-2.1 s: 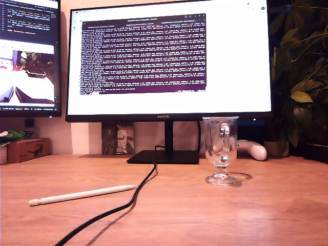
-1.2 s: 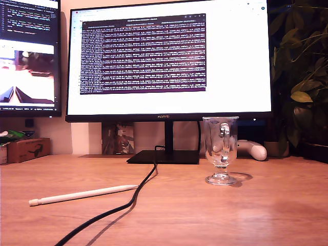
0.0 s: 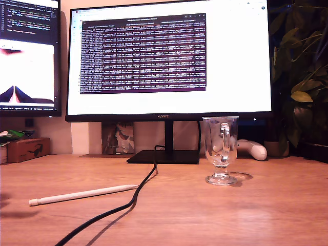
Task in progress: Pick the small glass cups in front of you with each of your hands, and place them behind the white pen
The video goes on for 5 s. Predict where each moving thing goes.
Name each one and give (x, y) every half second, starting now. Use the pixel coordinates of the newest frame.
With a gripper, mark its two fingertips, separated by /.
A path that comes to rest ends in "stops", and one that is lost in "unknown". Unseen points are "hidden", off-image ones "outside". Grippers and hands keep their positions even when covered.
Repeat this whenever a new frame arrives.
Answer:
clear glass cup with handle: (221, 150) (221, 150) (221, 150) (221, 150) (220, 149) (219, 148) (217, 148) (216, 148) (215, 148) (211, 148) (193, 142)
right gripper: outside (281, 83)/(295, 87) (239, 96)/(265, 103) (217, 124)/(239, 128) (215, 130)/(229, 132) (219, 138)/(230, 138) (218, 138)/(229, 137) (218, 138)/(228, 137) (217, 138)/(228, 137) (214, 137)/(224, 136) (197, 127)/(207, 126)

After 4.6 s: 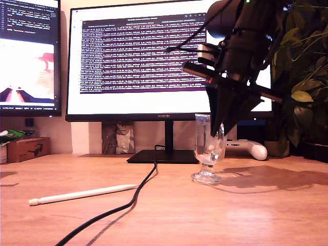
clear glass cup with handle: (210, 148) (188, 141) (167, 135) (139, 139) (116, 142) (116, 146) (116, 150) (114, 151) stops
clear glass cup with handle: hidden hidden (8, 138) (30, 138) (48, 139) (49, 139) (50, 138) (54, 138) (59, 140) (64, 152) (66, 153)
left gripper: outside outside outside outside (34, 121)/(28, 124) (35, 121)/(29, 124) (36, 121)/(31, 124) (40, 120)/(34, 122) (45, 122)/(39, 124) (51, 134)/(44, 135) (53, 136)/(43, 137)
right gripper: (213, 137)/(223, 136) (193, 124)/(203, 123) (173, 111)/(183, 110) (146, 115)/(156, 114) (122, 120)/(132, 119) (122, 133)/(133, 132) (120, 134)/(132, 136) (116, 116)/(131, 120) (118, 98)/(134, 105) (134, 101)/(150, 108) (138, 102)/(152, 107)

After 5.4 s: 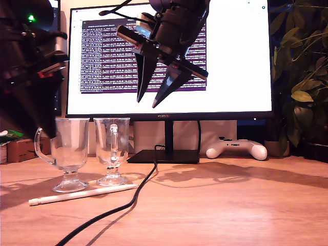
left gripper: (53, 137)/(37, 140) (52, 103)/(36, 107) (20, 62)/(15, 64) (8, 66)/(3, 68) outside outside outside outside outside outside outside
right gripper: (138, 103)/(153, 108) (141, 105)/(157, 110) (169, 109)/(172, 109) (204, 66)/(207, 67) (227, 55)/(229, 56) outside outside outside outside outside outside

